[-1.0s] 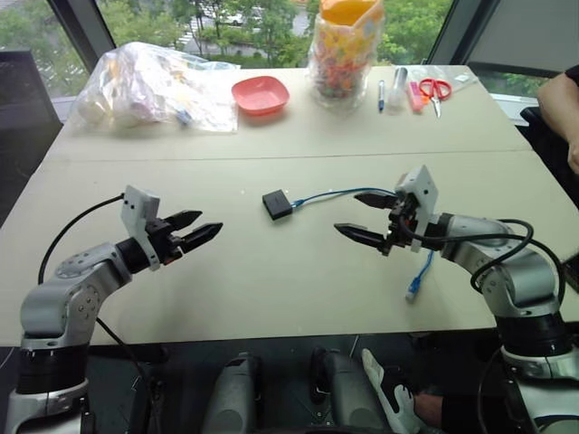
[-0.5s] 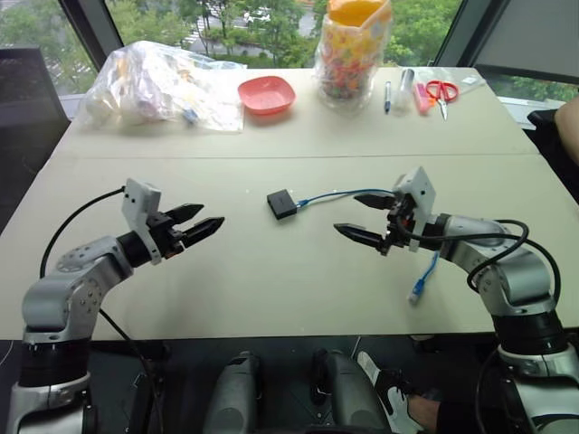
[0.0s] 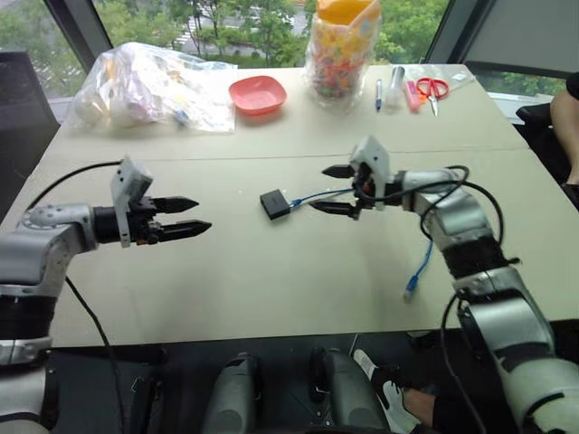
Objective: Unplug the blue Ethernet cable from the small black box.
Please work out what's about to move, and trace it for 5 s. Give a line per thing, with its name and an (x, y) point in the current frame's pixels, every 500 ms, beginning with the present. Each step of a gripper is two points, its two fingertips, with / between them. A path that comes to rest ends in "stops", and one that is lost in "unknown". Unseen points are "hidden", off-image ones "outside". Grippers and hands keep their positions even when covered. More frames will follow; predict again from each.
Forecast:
small black box: (277, 204) (272, 206) (267, 191) (269, 149) (275, 154) (268, 160) (263, 132) (268, 127) (271, 132) (271, 134) (234, 126)
blue Ethernet cable: (391, 213) (386, 217) (381, 216) (385, 199) (385, 200) (381, 203) (387, 181) (391, 176) (391, 179) (399, 178) (438, 192)
left gripper: (199, 203)/(213, 225) (195, 209)/(212, 229) (208, 193)/(224, 208) (251, 149)/(261, 156) (268, 146)/(274, 154) (263, 154)/(268, 158) (261, 124)/(260, 130) (269, 118)/(267, 124) (271, 123)/(269, 129) (271, 126)/(270, 132) (234, 118)/(233, 124)
right gripper: (321, 172)/(308, 204) (294, 199)/(288, 219) (288, 196)/(286, 203) (292, 156)/(291, 162) (298, 160)/(297, 166) (329, 148)/(304, 182) (300, 140)/(298, 153) (290, 139)/(293, 149) (290, 138)/(293, 147) (291, 135)/(293, 142) (343, 131)/(345, 137)

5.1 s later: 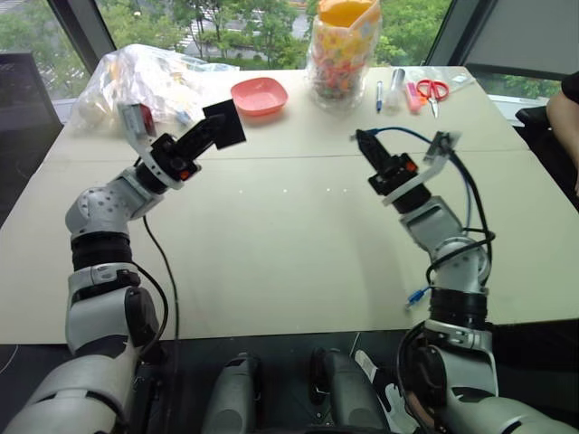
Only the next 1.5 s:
small black box: (224, 124) (269, 145) (304, 161) (321, 175)
blue Ethernet cable: (447, 195) (477, 205) (481, 219) (467, 227)
left gripper: (224, 116)/(223, 122) (266, 138)/(269, 147) (301, 154)/(307, 165) (319, 170)/(325, 182)
right gripper: (356, 130)/(358, 137) (385, 144)/(384, 150) (392, 172)/(383, 177) (373, 202)/(344, 204)

